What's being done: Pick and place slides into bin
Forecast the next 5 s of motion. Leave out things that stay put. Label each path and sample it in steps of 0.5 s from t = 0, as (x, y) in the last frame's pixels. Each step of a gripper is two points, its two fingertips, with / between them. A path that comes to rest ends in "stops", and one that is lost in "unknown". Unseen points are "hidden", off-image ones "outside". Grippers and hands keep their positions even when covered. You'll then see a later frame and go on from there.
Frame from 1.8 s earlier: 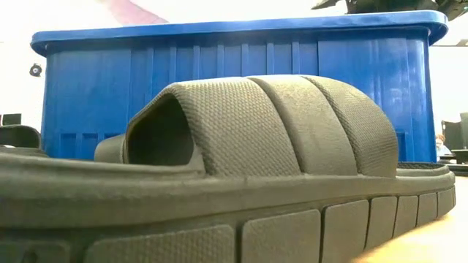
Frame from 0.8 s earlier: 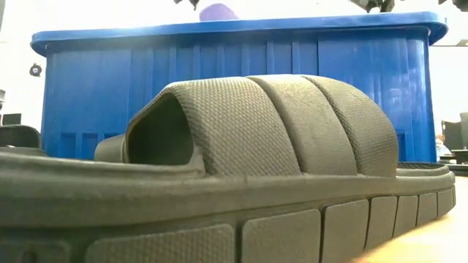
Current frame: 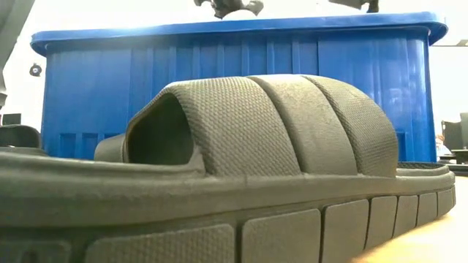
purple slide sandal: (239, 20) (234, 21) hidden hidden hidden hidden (248, 17) (296, 17) hidden hidden hidden
left gripper: (221, 18)/(253, 15) (221, 16)/(251, 18) (221, 10)/(248, 17) (229, 9)/(243, 17) (235, 14)/(245, 15) (231, 7)/(248, 10) outside outside outside outside outside
right gripper: (329, 1)/(360, 9) outside (263, 12)/(259, 6) (258, 16)/(264, 13) (259, 18)/(267, 16) (264, 18)/(271, 16) (270, 16)/(276, 15) (285, 14)/(310, 10) (285, 20)/(308, 18) (282, 28)/(301, 27) (283, 33)/(300, 33)

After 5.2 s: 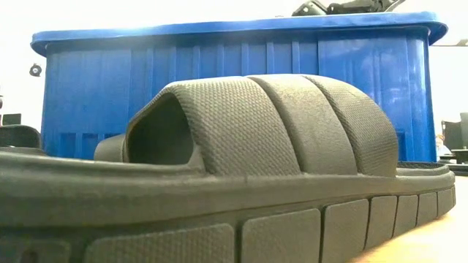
right gripper: (282, 32)/(300, 32) (322, 40)/(339, 40) (317, 40)/(335, 40) (302, 37)/(319, 37) (286, 33)/(303, 33) (280, 27)/(299, 27) (290, 16)/(310, 19) (293, 15)/(315, 16) (298, 11)/(335, 14) (316, 12)/(349, 15) (335, 18)/(351, 18)

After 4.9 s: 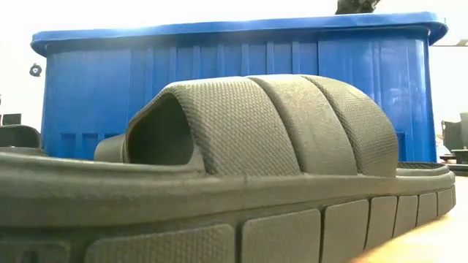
black slide sandal: (16, 146) (16, 146) (16, 146) (16, 146) (16, 146) (16, 146) (17, 142) (24, 124) hidden hidden hidden
left gripper: outside outside outside outside outside outside (3, 139)/(10, 131) (19, 121)/(32, 110) outside outside outside

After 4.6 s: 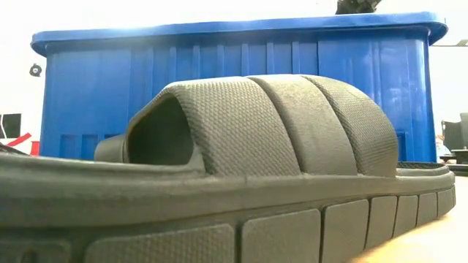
black slide sandal: hidden hidden (201, 12) (181, 18) hidden hidden hidden hidden hidden hidden hidden
blue plastic bin: (238, 104) (238, 104) (238, 104) (238, 104) (238, 104) (238, 104) (238, 104) (238, 104) (247, 105) stops
left gripper: outside outside (179, 24)/(197, 18) (172, 30)/(190, 26) (185, 45)/(204, 42) (204, 68)/(223, 65) (214, 88)/(233, 84) (216, 94)/(237, 91) (219, 95)/(246, 91) (219, 91)/(252, 88) (219, 72)/(252, 69)

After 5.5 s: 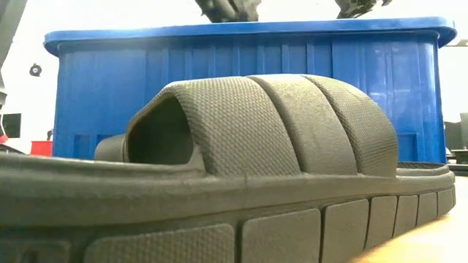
left gripper: (227, 35)/(256, 31) (200, 17)/(245, 20) outside outside outside outside outside outside outside outside outside
right gripper: (336, 20)/(351, 19) (336, 20)/(351, 19) (328, 20)/(343, 19) (322, 20)/(336, 20) (321, 20)/(333, 20) (320, 20)/(332, 20) (320, 20)/(332, 20) (321, 20)/(333, 20) (321, 20)/(332, 20) (319, 19)/(330, 19) (317, 18)/(327, 18)

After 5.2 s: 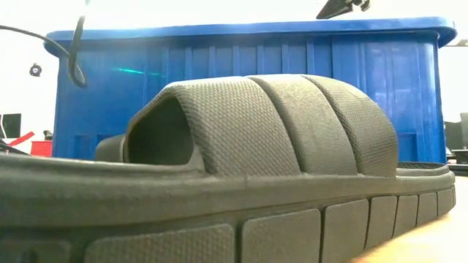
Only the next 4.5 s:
black slide sandal: hidden (11, 91) (11, 47) (53, 17) (180, 4) (192, 14) (203, 19) hidden hidden hidden
left gripper: outside outside outside outside outside (185, 15)/(203, 11) (210, 38)/(227, 33) (224, 68)/(242, 64) (226, 77)/(248, 73) (221, 78)/(251, 75)
right gripper: (317, 18)/(326, 18) (317, 18)/(326, 18) (317, 15)/(325, 17) (317, 9)/(322, 13) (317, 7)/(322, 11) (320, 2)/(325, 5) outside outside outside outside

